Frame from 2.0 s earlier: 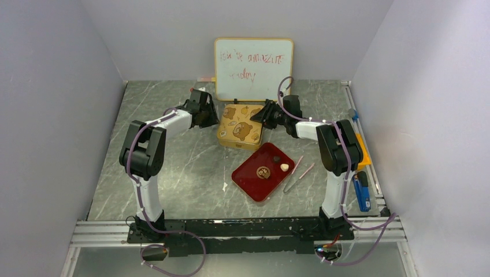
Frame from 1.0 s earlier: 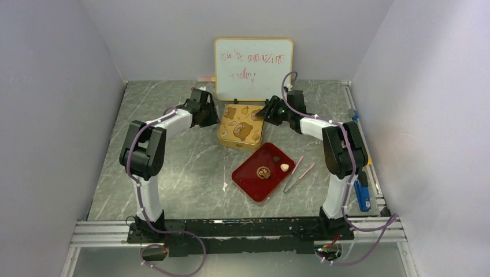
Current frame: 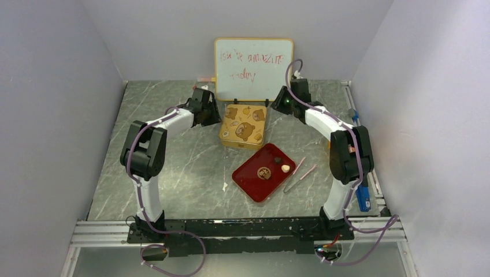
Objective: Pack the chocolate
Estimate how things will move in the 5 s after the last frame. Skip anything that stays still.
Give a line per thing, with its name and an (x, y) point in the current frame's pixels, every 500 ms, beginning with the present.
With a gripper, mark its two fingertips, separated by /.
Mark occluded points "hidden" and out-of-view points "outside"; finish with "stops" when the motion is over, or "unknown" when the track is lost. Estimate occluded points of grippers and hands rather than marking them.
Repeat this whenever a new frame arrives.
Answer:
robot's left gripper: (214, 123)/(221, 121) (215, 123)/(222, 121) (215, 123)/(223, 121) (217, 124)/(224, 122) (217, 124)/(224, 122) (217, 123)/(224, 122) (213, 124)/(221, 122) (211, 128)/(218, 126) (213, 131)/(220, 129) stops
robot's right gripper: (271, 106)/(274, 107) (259, 95)/(259, 95) (264, 109)/(264, 109) (265, 113)/(265, 113) (263, 108)/(263, 108) (274, 101)/(274, 101) (283, 129)/(283, 129) (276, 133)/(276, 133) (272, 136)/(272, 136) stops

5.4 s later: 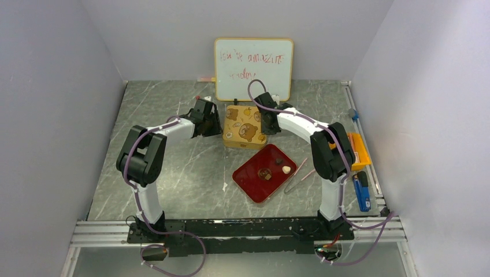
robot's left gripper: (215, 133)/(222, 132) (215, 132)/(222, 130) (214, 132)/(221, 131) (207, 129)/(215, 127) (204, 114)/(217, 111) (214, 112)/(224, 108) (217, 117)/(227, 114) (221, 125)/(230, 122) stops
robot's right gripper: (268, 133)/(268, 133) (267, 129)/(267, 129) (267, 128)/(267, 128) (266, 126)/(266, 126) (272, 118)/(280, 119) (265, 113)/(275, 116) (257, 114)/(266, 118) (256, 116)/(264, 121) (253, 115)/(262, 119) (251, 112)/(259, 115) (249, 111)/(257, 112)

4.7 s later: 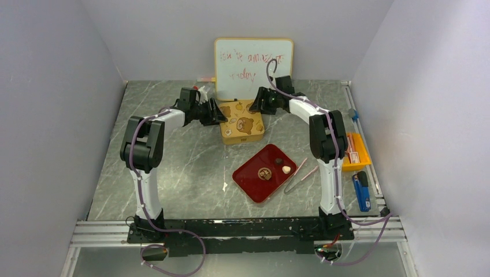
robot's left gripper: (221, 124)/(228, 121) (221, 124)/(227, 121) (221, 124)/(226, 122) (221, 125)/(226, 122) (221, 124)/(225, 121) (220, 124)/(226, 119) (215, 116)/(221, 111) (214, 111)/(219, 106) (213, 114)/(217, 110) stops

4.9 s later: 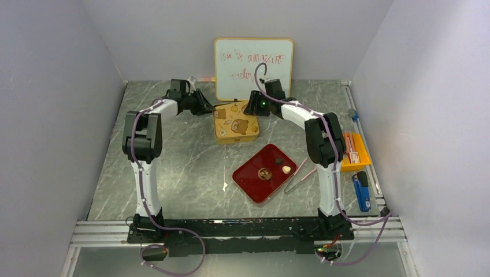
yellow bear-print tin lid: (237, 120) (239, 122) (240, 123) (241, 123) (243, 119) (241, 117) (236, 117) (231, 116) (226, 116) (227, 115) (231, 115)
robot's left gripper: (212, 112)/(215, 110) (211, 112)/(213, 111) (204, 116)/(213, 110) (202, 111)/(211, 105) stops
robot's right gripper: (245, 114)/(253, 115) (251, 116)/(258, 118) (253, 116)/(258, 118) (253, 116)/(258, 118) (257, 108)/(260, 109) (252, 102)/(254, 103) (249, 96)/(250, 97) (242, 94)/(242, 95) (234, 96)/(234, 97) (235, 99)/(236, 100) (240, 99)/(241, 100)

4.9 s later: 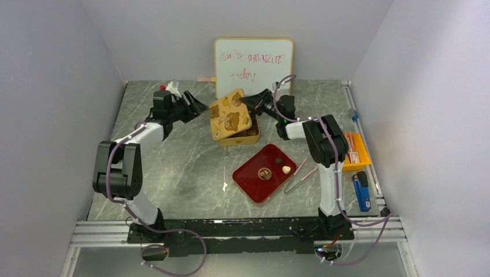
yellow bear-print tin lid: (230, 115) (233, 115) (235, 114) (237, 114) (240, 115) (243, 115) stops
robot's left gripper: (200, 113)/(208, 108) (208, 118)/(216, 113) (213, 123)/(221, 118) (217, 127)/(225, 123) (220, 127)/(229, 123) (224, 125)/(232, 122) stops
robot's right gripper: (240, 99)/(240, 100) (244, 99)/(244, 100) (247, 98)/(247, 99) (249, 100)/(249, 101) (252, 102)/(253, 103) (253, 102)/(257, 105) (257, 102)/(264, 105) (258, 104)/(266, 108) (259, 110)/(267, 113) (260, 114)/(268, 117) (260, 117)/(268, 120)

